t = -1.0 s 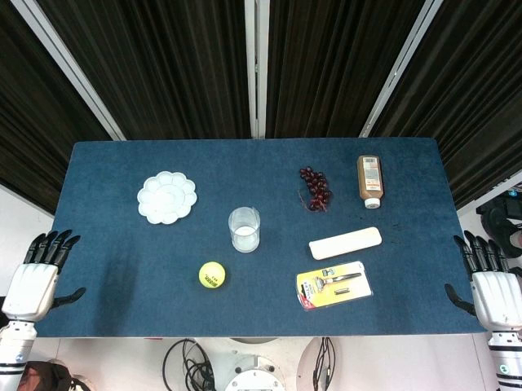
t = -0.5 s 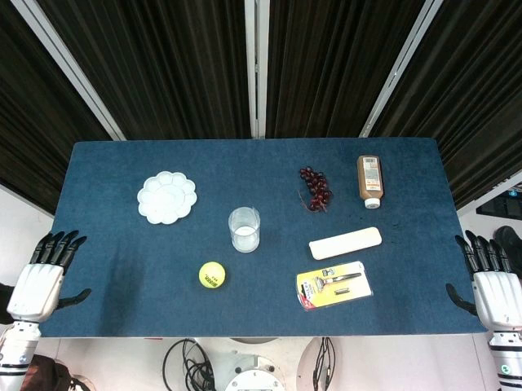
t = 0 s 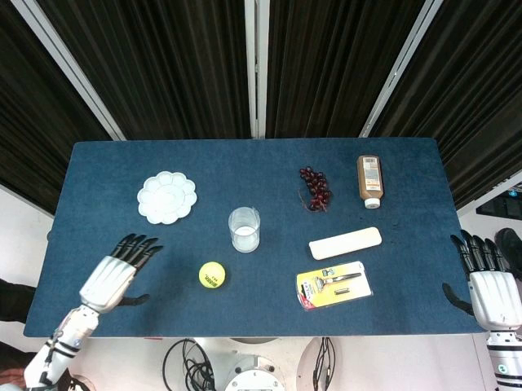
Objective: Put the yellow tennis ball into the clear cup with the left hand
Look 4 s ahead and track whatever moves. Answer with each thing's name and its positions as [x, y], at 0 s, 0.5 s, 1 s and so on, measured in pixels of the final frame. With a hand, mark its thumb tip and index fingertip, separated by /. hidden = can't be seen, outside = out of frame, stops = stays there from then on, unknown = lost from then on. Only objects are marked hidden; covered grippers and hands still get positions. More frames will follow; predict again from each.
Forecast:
yellow tennis ball: [212, 275] [212, 275] [212, 275] [212, 275] [194, 237] [222, 225] [239, 221] [245, 230] [245, 236]
left hand: [148, 296]/[162, 247] [202, 299]/[223, 256] [209, 295]/[228, 262] [212, 292]/[224, 266] [200, 253]/[205, 224] [228, 241]/[233, 212] [245, 237]/[250, 209] [246, 236]/[254, 199] [192, 236]/[201, 196]
right hand: [445, 284]/[453, 236] [451, 287]/[460, 238] [453, 286]/[462, 237] [455, 284]/[465, 236] [454, 283]/[464, 235] [455, 283]/[465, 235] [453, 283]/[464, 235] stops

